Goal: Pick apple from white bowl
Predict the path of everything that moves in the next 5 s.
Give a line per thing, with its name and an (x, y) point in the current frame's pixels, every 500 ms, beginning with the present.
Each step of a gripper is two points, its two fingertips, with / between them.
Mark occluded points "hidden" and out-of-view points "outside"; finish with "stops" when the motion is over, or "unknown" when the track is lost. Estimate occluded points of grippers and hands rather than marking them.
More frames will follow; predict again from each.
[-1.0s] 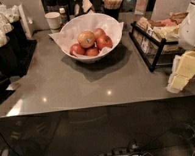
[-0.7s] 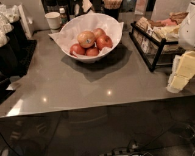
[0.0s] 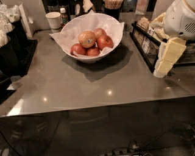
robot gripper: (158, 75)/(151, 25) (147, 67)/(140, 19) (137, 59)/(128, 13) (125, 52)/(115, 10) (111, 47)/(101, 10) (102, 43)/(91, 10) (100, 44)/(90, 11) (97, 46)/(89, 15) (95, 48)/(87, 20) (92, 51)/(86, 26) (87, 51)/(84, 30)

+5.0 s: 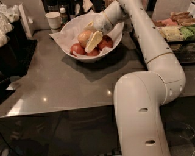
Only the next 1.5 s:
yellow-red apple with sticker: (87, 39) (85, 38) (85, 35) (86, 31)
robot gripper: (87, 51)/(84, 30) (84, 49)/(83, 32) (84, 46)/(83, 30) (85, 43)/(83, 26)

